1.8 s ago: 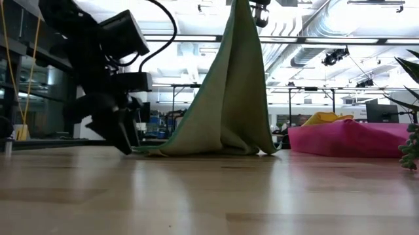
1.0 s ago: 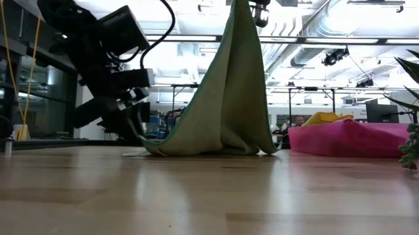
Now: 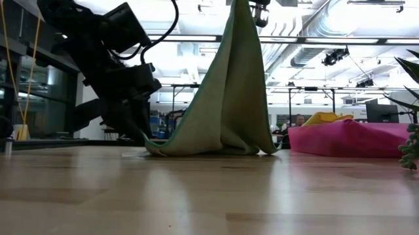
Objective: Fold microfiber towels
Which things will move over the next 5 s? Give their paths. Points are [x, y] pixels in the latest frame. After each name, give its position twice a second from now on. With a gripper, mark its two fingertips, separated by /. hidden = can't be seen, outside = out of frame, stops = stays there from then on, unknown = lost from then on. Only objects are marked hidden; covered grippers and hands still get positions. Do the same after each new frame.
green microfiber towel: [229, 101] [229, 94] [215, 91] [191, 91] [192, 95] [188, 116] [181, 126] [172, 129] [177, 134] [182, 140] [183, 143]
robot's left gripper: [150, 138]/[144, 143] [150, 114]/[150, 115] [147, 31]/[147, 31] [131, 41]/[131, 41] [125, 55]/[125, 55] [104, 87]/[104, 87] [96, 92]/[96, 92] [30, 117]/[30, 117] [54, 111]/[54, 111] [98, 118]/[98, 118] [105, 132]/[105, 132]
robot's right gripper: outside outside [250, 13]/[250, 13] [253, 35]/[253, 35] [250, 40]/[250, 40] [257, 73]/[257, 73] [280, 102]/[280, 102] [309, 100]/[309, 100] [296, 100]/[296, 100] [268, 119]/[268, 119] [266, 126]/[266, 126]

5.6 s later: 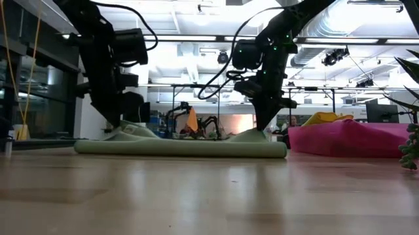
robot's left gripper: [117, 126]/[117, 126] [116, 123]/[116, 123] [117, 125]/[118, 125] [113, 123]/[116, 125] [117, 120]/[122, 122] [119, 105]/[116, 105] [101, 139]/[92, 143] [94, 142]/[82, 145] [89, 148]/[77, 151] [85, 149]/[84, 150] [86, 149]/[86, 149]
robot's right gripper: [260, 130]/[260, 130] [267, 128]/[267, 128] [263, 128]/[263, 128] [258, 126]/[263, 127] [259, 112]/[266, 115] [270, 93]/[274, 102] [269, 93]/[274, 103] [270, 93]/[274, 102] [271, 92]/[274, 101] [277, 105]/[271, 110] [278, 141]/[273, 138]

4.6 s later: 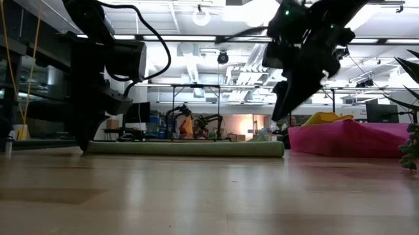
robot's right gripper: [281, 115]/[274, 119] [279, 141]/[273, 139] [282, 142]/[273, 139] [286, 160]/[278, 155] [287, 160]/[282, 157] [292, 162]/[286, 159] [293, 162]/[287, 160] [293, 162]/[287, 160] [293, 162]/[287, 160] [293, 162]/[286, 159] [292, 161]/[291, 160]

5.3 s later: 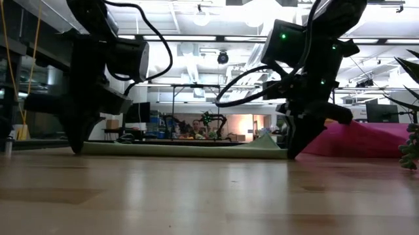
green microfiber towel: [185, 149] [186, 140] [186, 136] [186, 140] [186, 143] [186, 145] stops
robot's left gripper: [76, 152]/[76, 152] [64, 135]/[64, 135] [80, 120]/[80, 120] [84, 132]/[84, 132] [88, 134]/[88, 134] [90, 134]/[89, 134] [98, 125]/[97, 127] [151, 84]/[156, 77] [160, 64]/[161, 50] [145, 107]/[147, 101] [137, 140]/[137, 140]
robot's right gripper: [298, 162]/[298, 162] [309, 142]/[309, 142] [296, 122]/[296, 122] [281, 126]/[281, 126] [282, 137]/[282, 137] [280, 136]/[283, 137] [272, 122]/[276, 123] [272, 92]/[279, 99] [252, 57]/[262, 74] [265, 90]/[280, 105] [276, 130]/[296, 138]

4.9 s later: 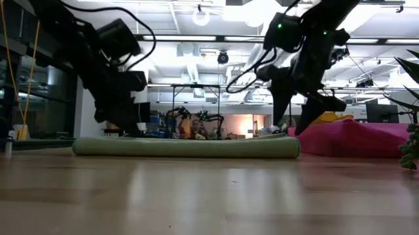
green microfiber towel: [187, 147] [183, 148] [180, 148] [180, 148] [180, 148] [177, 147] [169, 147] [162, 146] [157, 146] [157, 147] [166, 146]
robot's left gripper: [138, 136]/[138, 136] [127, 153]/[127, 153] [126, 152]/[126, 152] [126, 152]/[126, 152] [126, 152]/[126, 152] [124, 153]/[124, 153] [110, 156]/[110, 156] [114, 146]/[114, 146] [121, 138]/[121, 138] [124, 137]/[124, 137] [131, 132]/[131, 132]
robot's right gripper: [276, 125]/[295, 134] [269, 147]/[288, 154] [265, 127]/[283, 136] [238, 107]/[251, 121] [247, 119]/[260, 134] [255, 112]/[269, 124] [259, 112]/[276, 123] [249, 122]/[268, 134] [246, 144]/[266, 155] [235, 144]/[254, 157] [249, 155]/[254, 158]

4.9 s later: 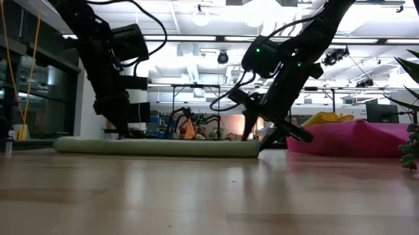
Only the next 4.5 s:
green microfiber towel: [157, 147] [200, 143] [209, 138] [211, 136] [213, 133] [215, 130] [206, 126] [196, 121] stops
robot's left gripper: [127, 135]/[127, 135] [164, 109]/[164, 109] [178, 115]/[178, 115] [164, 149]/[164, 149] [185, 154]/[185, 154] [203, 140]/[203, 140] [210, 132]/[210, 132] [223, 119]/[223, 119] [171, 125]/[171, 125] [116, 145]/[116, 145]
robot's right gripper: [241, 153]/[254, 160] [282, 130]/[283, 130] [282, 111]/[282, 111] [269, 99]/[269, 99] [244, 78]/[244, 78] [224, 81]/[224, 81] [208, 59]/[208, 59] [207, 57]/[207, 57] [210, 62]/[210, 62] [211, 65]/[211, 65]

